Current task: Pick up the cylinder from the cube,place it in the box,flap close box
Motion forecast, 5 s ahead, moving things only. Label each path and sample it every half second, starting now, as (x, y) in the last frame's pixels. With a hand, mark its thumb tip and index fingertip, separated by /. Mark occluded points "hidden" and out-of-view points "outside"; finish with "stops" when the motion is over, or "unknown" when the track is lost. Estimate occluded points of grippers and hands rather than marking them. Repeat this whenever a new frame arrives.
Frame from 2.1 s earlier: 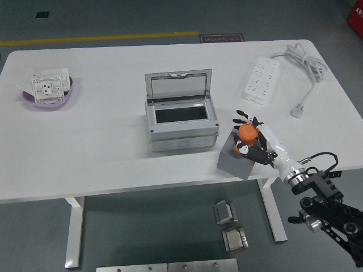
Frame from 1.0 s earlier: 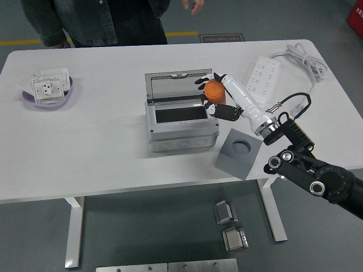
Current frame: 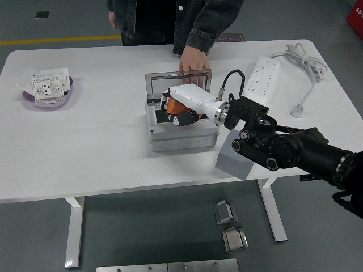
transparent hinged box lid: (179, 86) (179, 86) (179, 86) (179, 86) (179, 86) (179, 88) (180, 97) (181, 111) stops
white and black robot hand: (167, 115)/(161, 110) (170, 118)/(162, 104) (170, 115)/(163, 88) (168, 98)/(165, 72) (167, 79)/(171, 57) (173, 100)/(176, 78) (173, 114)/(175, 91) (182, 121)/(184, 98) (209, 115)/(213, 90) (270, 79)/(276, 48) (348, 56)/(347, 40)
human hand on the left: (116, 26)/(116, 29) (116, 34)/(113, 36) (115, 36)/(111, 38) (115, 37)/(111, 38) (115, 37)/(111, 39) (115, 37)/(111, 39) (118, 35)/(114, 37) (112, 25)/(109, 26) (79, 15)/(78, 18) outside outside
human hand on the right: (181, 74)/(188, 85) (182, 70)/(188, 85) (183, 68)/(188, 87) (184, 68)/(188, 92) (184, 67)/(188, 92) (184, 67)/(188, 92) (184, 68)/(187, 87) (181, 70)/(186, 84) (174, 74)/(182, 80) outside outside

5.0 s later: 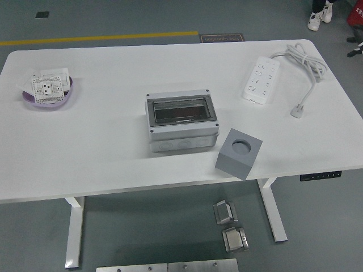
robot's right hand: (358, 26) outside outside outside outside outside outside outside stops

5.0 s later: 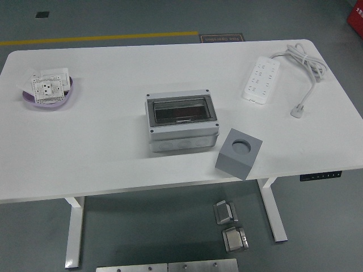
orange cylinder: (186, 114) (186, 114) (186, 114) (186, 114) (186, 114) (186, 114) hidden hidden hidden (179, 116) (178, 115)
transparent hinged box lid: (181, 111) (181, 111) (181, 111) (181, 111) (181, 103) (179, 88) (178, 84) stops
white and black robot hand: outside outside outside outside outside (347, 50)/(344, 41) (347, 50)/(344, 41) outside outside outside (355, 37)/(359, 29)
human hand on the left: outside outside (73, 22)/(75, 28) (71, 37)/(73, 42) (85, 8)/(91, 9) (95, 8)/(101, 9) (104, 5)/(105, 7) (108, 5)/(108, 7) (104, 8)/(109, 9) stops
human hand on the right: outside outside outside (182, 84)/(188, 103) (184, 95)/(182, 113) (185, 96)/(181, 106) (174, 109)/(162, 120) (167, 112)/(151, 122) (168, 113)/(152, 124) (169, 112)/(149, 122) (169, 110)/(152, 117)

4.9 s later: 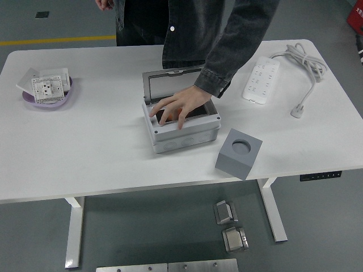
orange cylinder: (178, 114) (178, 116) (179, 116) (192, 118) (229, 133) (244, 139) stops
white and black robot hand: (357, 36)/(360, 28) (351, 41)/(355, 33) (348, 44)/(352, 36) (350, 43)/(354, 35) (352, 42)/(357, 34) (331, 64)/(335, 56) (279, 96)/(281, 88) (250, 116)/(256, 105) (241, 124)/(247, 107) (238, 126)/(242, 110) (230, 134)/(236, 115)
human hand on the left: (104, 8)/(108, 9) (102, 10)/(107, 10) (103, 10)/(107, 10) (99, 11)/(103, 11) (83, 10)/(87, 10) outside outside outside outside outside outside
human hand on the right: (169, 109)/(150, 116) (170, 111)/(156, 123) (169, 112)/(153, 123) (179, 111)/(165, 121) (222, 111)/(218, 120) (169, 63)/(174, 67) outside outside outside outside outside

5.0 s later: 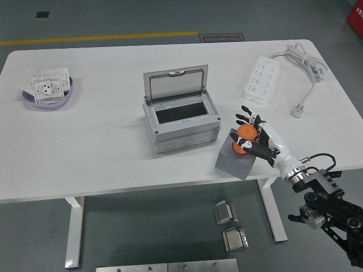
orange cylinder: (244, 139) (245, 139) (247, 138) (246, 138) (244, 130) (240, 111) (209, 97) (185, 101) (183, 102) (181, 108) (177, 122)
white and black robot hand: (230, 134)/(236, 115) (234, 136)/(237, 115) (237, 131)/(240, 112) (238, 129)/(235, 119) (233, 122)/(230, 116) (225, 103)/(221, 97) (193, 97)/(187, 91) (166, 104)/(160, 99) (164, 107)/(157, 103) (161, 109)/(147, 90) (165, 115)/(159, 82)
human hand on the right: outside outside outside outside (164, 56)/(169, 68) (166, 68)/(170, 87) (169, 73)/(171, 94) (170, 69)/(172, 91) (170, 68)/(172, 91) (170, 67)/(172, 91) (168, 70)/(171, 95)

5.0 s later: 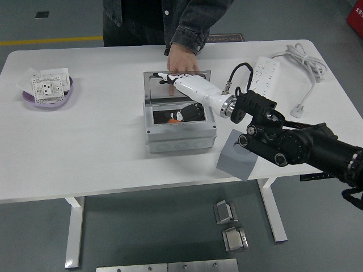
transparent hinged box lid: (177, 87) (177, 87) (177, 87) (178, 92) (178, 94) (179, 95) (179, 95) (179, 109) (179, 113) stops
white and black robot hand: (165, 115)/(159, 82) (162, 80)/(160, 45) (174, 90)/(175, 61) (184, 107)/(183, 75) (183, 124)/(181, 93) (182, 120)/(182, 90) (181, 105)/(183, 80) (190, 123)/(191, 96) (202, 131)/(203, 104) (250, 111)/(254, 92) (286, 95)/(291, 82)
human hand on the left: outside (35, 5)/(35, 11) (61, 17)/(62, 23) (80, 28)/(79, 33) (73, 19)/(74, 24) (52, 16)/(53, 21) (38, 20)/(40, 25) (33, 20)/(35, 26) outside outside outside
human hand on the right: (168, 70)/(171, 95) (160, 66)/(170, 95) (162, 67)/(171, 95) (165, 69)/(171, 94) (162, 69)/(169, 90) (156, 69)/(168, 90) (152, 70)/(168, 91) (151, 73)/(170, 94) (148, 77)/(170, 95) outside outside

